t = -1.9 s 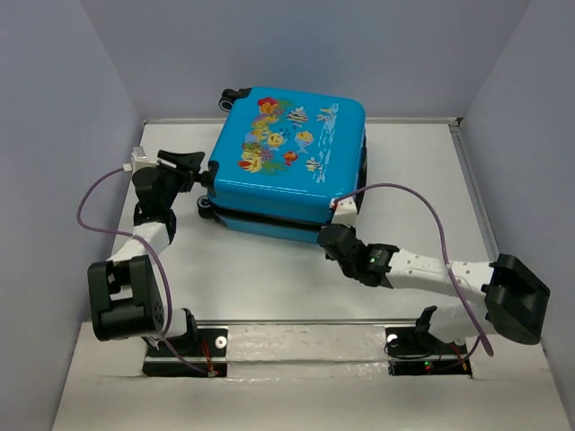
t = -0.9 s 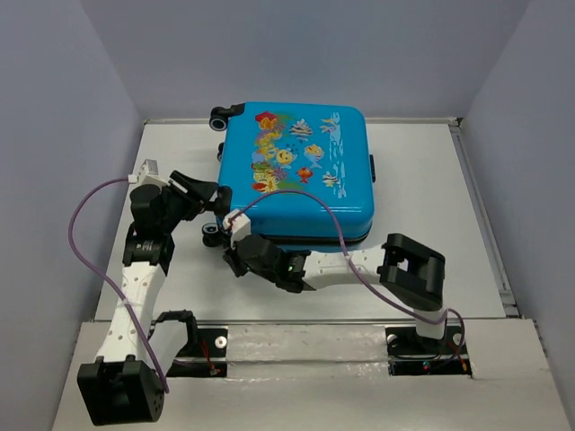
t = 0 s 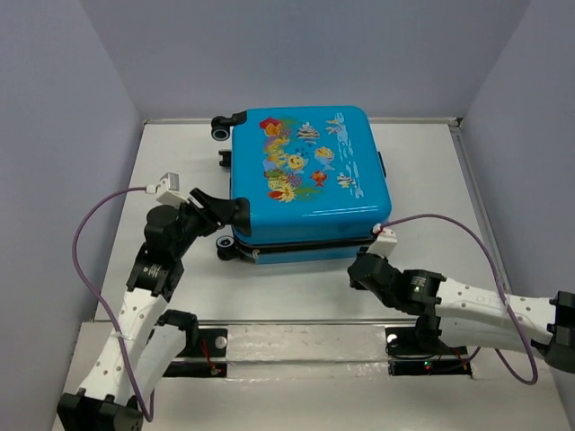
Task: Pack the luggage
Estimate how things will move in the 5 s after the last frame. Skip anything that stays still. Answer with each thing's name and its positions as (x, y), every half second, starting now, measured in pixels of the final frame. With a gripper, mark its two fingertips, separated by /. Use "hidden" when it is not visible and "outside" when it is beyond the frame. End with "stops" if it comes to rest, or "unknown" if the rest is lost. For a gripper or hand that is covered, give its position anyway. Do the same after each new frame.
blue suitcase with fish print: (306, 184) (308, 180) (309, 175) (310, 172) (311, 172) (312, 172) (311, 172) stops
robot's left gripper: (221, 208)/(234, 201) (267, 224)/(283, 221) (317, 244)/(335, 249) (337, 237)/(358, 242) (340, 235)/(361, 240) (338, 233)/(357, 238) (335, 234)/(354, 238) (334, 233)/(353, 237) (334, 232)/(353, 235) stops
robot's right gripper: (348, 267)/(348, 267) (380, 231)/(380, 231) (375, 205)/(375, 205) (363, 227)/(366, 226) (358, 239)/(363, 237) (354, 248)/(359, 247) (351, 247)/(357, 245) (349, 245)/(353, 243) (351, 241)/(355, 239) (355, 234)/(362, 231) (352, 232)/(359, 229)

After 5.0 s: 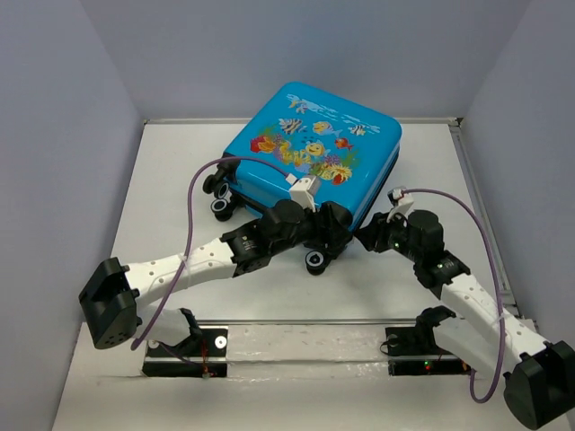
blue suitcase with fish print: (310, 168) (310, 168) (309, 166) (309, 166) (309, 165) (311, 165) (312, 162) (315, 158) (321, 159) stops
robot's left gripper: (331, 229)/(350, 233) (330, 229)/(349, 233) (329, 228)/(348, 232) (329, 227)/(348, 231) (329, 226)/(347, 230) (333, 227)/(352, 230) (337, 225)/(356, 227) (361, 212)/(387, 214) (224, 179)/(251, 174) (223, 204)/(251, 202) (238, 189)/(255, 188)
robot's right gripper: (352, 232)/(359, 229) (344, 239)/(354, 234) (343, 236)/(350, 233) (343, 237)/(349, 234) (346, 233)/(346, 233) (338, 243)/(338, 243) (318, 248)/(318, 248) (277, 250)/(277, 250) (306, 259)/(306, 259) (302, 262)/(302, 262) (305, 266)/(308, 265)

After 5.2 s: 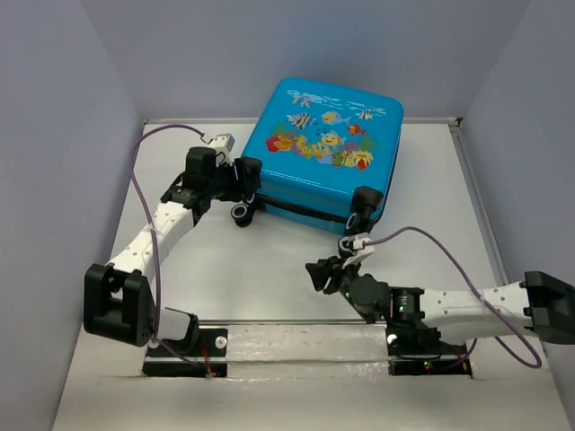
blue suitcase with fish print: (323, 159) (326, 178) (327, 181) (328, 181) (329, 181) (331, 182) (333, 183) (333, 183) (339, 182) (345, 181) (351, 180)
robot's left gripper: (240, 189)/(256, 189) (257, 226)/(271, 225) (261, 234)/(274, 233) (262, 234)/(276, 233) (265, 235)/(278, 233) (273, 230)/(286, 228) (260, 222)/(275, 218) (281, 237)/(294, 232) (273, 220)/(285, 213) (296, 226)/(308, 221) (300, 226)/(315, 223)
robot's right gripper: (307, 262)/(317, 259) (347, 238)/(363, 238) (341, 252)/(355, 250) (347, 250)/(358, 248) (353, 244)/(356, 243) (327, 248)/(327, 248) (253, 239)/(253, 239) (274, 260)/(274, 260) (239, 242)/(242, 241) (279, 293)/(298, 282) (291, 246)/(318, 238)

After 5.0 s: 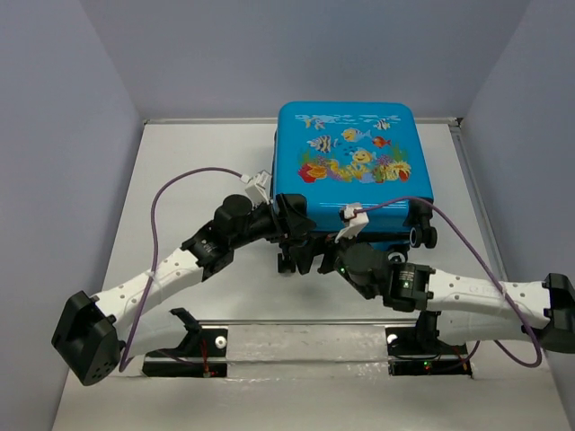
blue suitcase with fish print: (351, 180) (351, 180) (351, 180) (351, 179) (352, 178) (356, 178) stops
robot's left gripper: (300, 226)/(315, 223) (301, 224)/(316, 221) (297, 222)/(314, 219) (296, 222)/(313, 218) (292, 217)/(309, 211) (272, 215)/(284, 214) (286, 253)/(292, 255) (292, 241)/(304, 245) (300, 236)/(302, 237) (285, 225)/(285, 225) (278, 212)/(278, 212)
robot's right gripper: (291, 246)/(318, 238) (274, 238)/(301, 227) (274, 234)/(302, 222) (283, 228)/(308, 218) (280, 220)/(298, 214) (299, 226)/(317, 221) (304, 234)/(322, 227) (302, 234)/(320, 227) (304, 231)/(322, 225) (310, 235)/(327, 229) (300, 240)/(317, 233)

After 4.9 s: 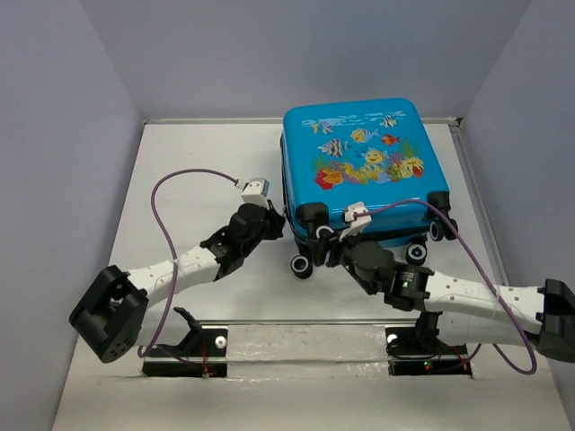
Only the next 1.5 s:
blue suitcase with fish print: (363, 178) (350, 179) (337, 185) (323, 190)
robot's left gripper: (281, 217)/(281, 217) (224, 195)/(244, 184) (163, 178)/(188, 168) (192, 183)/(218, 184)
robot's right gripper: (306, 239)/(323, 232) (278, 236)/(295, 228) (229, 249)/(256, 231) (340, 233)/(359, 215)

